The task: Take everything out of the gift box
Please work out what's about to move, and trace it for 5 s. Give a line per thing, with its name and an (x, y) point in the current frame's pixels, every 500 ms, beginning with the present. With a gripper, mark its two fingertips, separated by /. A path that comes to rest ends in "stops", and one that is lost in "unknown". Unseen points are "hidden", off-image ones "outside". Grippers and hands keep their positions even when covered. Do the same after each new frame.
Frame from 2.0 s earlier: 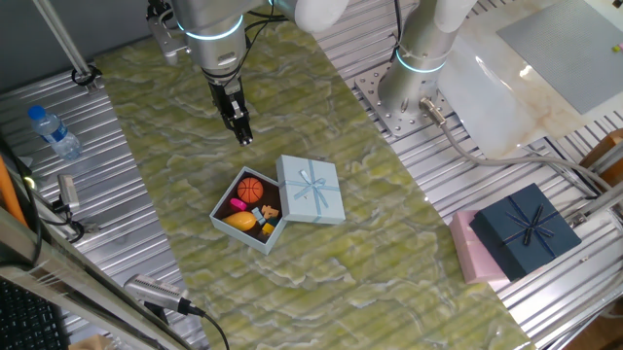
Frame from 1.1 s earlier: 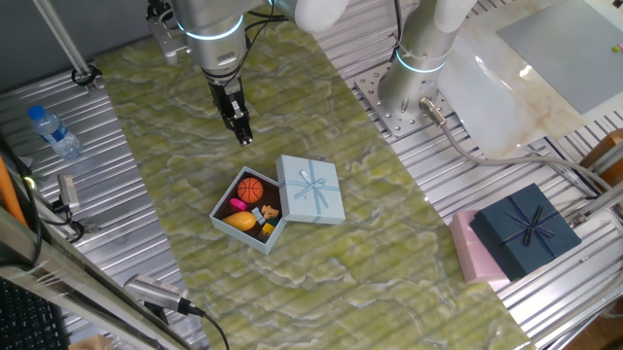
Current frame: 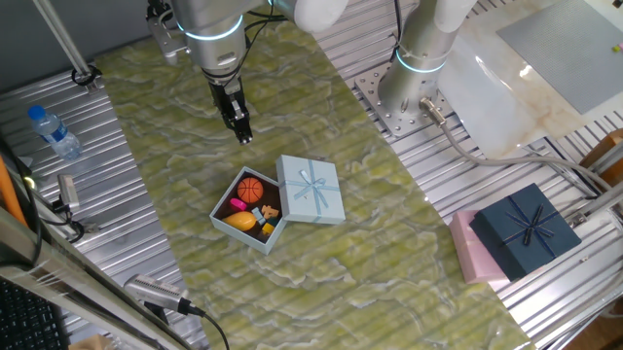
gripper: (245, 142)/(227, 111) (240, 139)/(229, 122) (237, 131)/(235, 129) (236, 130)/(236, 130) (235, 130)/(235, 130) stops

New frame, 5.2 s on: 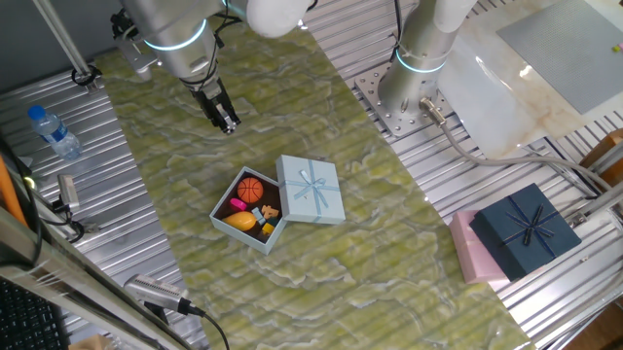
gripper: (230, 131)/(230, 131) (229, 134)/(229, 134) (230, 135)/(230, 135) (230, 137)/(230, 137) (233, 137)/(233, 137) (242, 139)/(242, 139) (249, 146)/(249, 146) (245, 146)/(245, 146) (242, 141)/(242, 141) stops

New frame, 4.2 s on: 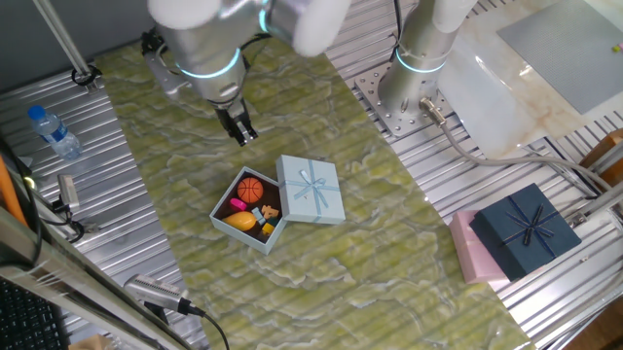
gripper: (243, 139)/(243, 139) (243, 137)/(243, 137) (242, 138)/(242, 138) (242, 137)/(242, 137) (242, 137)/(242, 137) (241, 138)/(241, 138) (238, 139)/(238, 139) (238, 138)/(238, 138) (232, 139)/(232, 139) (229, 143)/(229, 143) (225, 156)/(225, 156)

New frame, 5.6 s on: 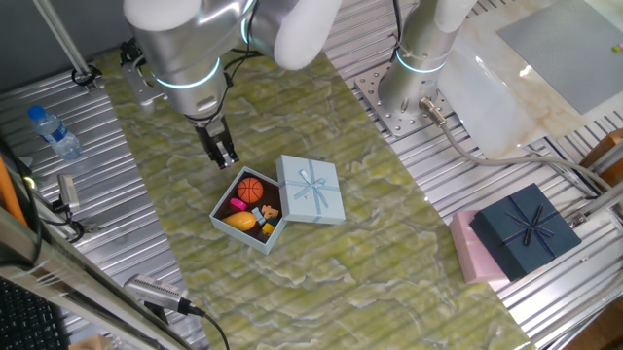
gripper: (226, 165)/(226, 165) (226, 170)/(226, 170) (229, 176)/(229, 176) (234, 184)/(234, 184) (239, 185)/(239, 185) (241, 186)/(239, 184) (245, 192)/(237, 179) (244, 193)/(236, 181) (241, 202)/(232, 189) stops

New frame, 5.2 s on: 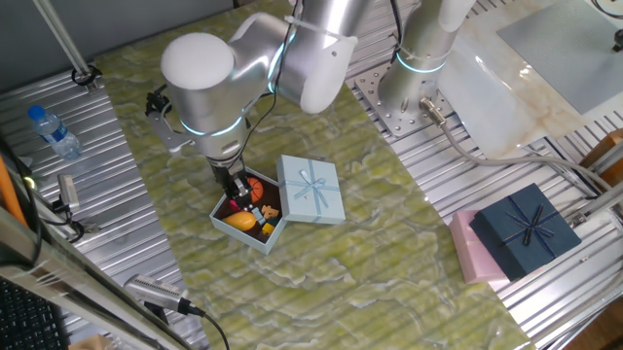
gripper: (243, 206)/(230, 187) (239, 214)/(227, 194) (239, 218)/(226, 199) (238, 222)/(226, 202) (237, 219)/(225, 199) (237, 216)/(228, 202) (236, 216)/(228, 203) (234, 215)/(229, 206) (234, 213)/(230, 207) (238, 213)/(234, 207) (249, 216)/(241, 203)

